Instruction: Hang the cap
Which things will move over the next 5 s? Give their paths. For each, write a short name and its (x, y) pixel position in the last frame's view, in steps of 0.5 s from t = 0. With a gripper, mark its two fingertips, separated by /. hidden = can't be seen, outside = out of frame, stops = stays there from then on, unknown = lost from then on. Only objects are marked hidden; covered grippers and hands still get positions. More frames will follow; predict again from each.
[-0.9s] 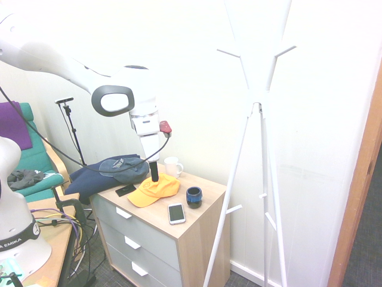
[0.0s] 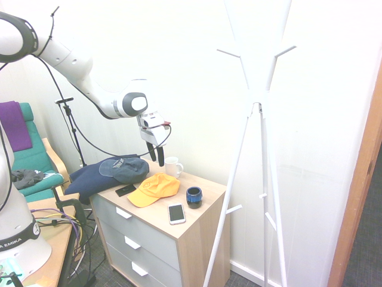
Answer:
yellow baseball cap: (155, 190) (155, 190) (155, 190) (155, 190) (156, 190) (156, 191) (181, 170) (188, 111) (179, 48) (191, 40) (211, 71)
gripper: (163, 165)/(155, 160) (167, 168)/(158, 165) (170, 174)/(160, 172) (168, 174)/(160, 173) (167, 176)/(163, 175) (166, 176)/(165, 176) (174, 146)/(173, 146) (178, 76)/(178, 77) (170, 8)/(170, 10) (187, 3)/(187, 6) (200, 48)/(200, 49)

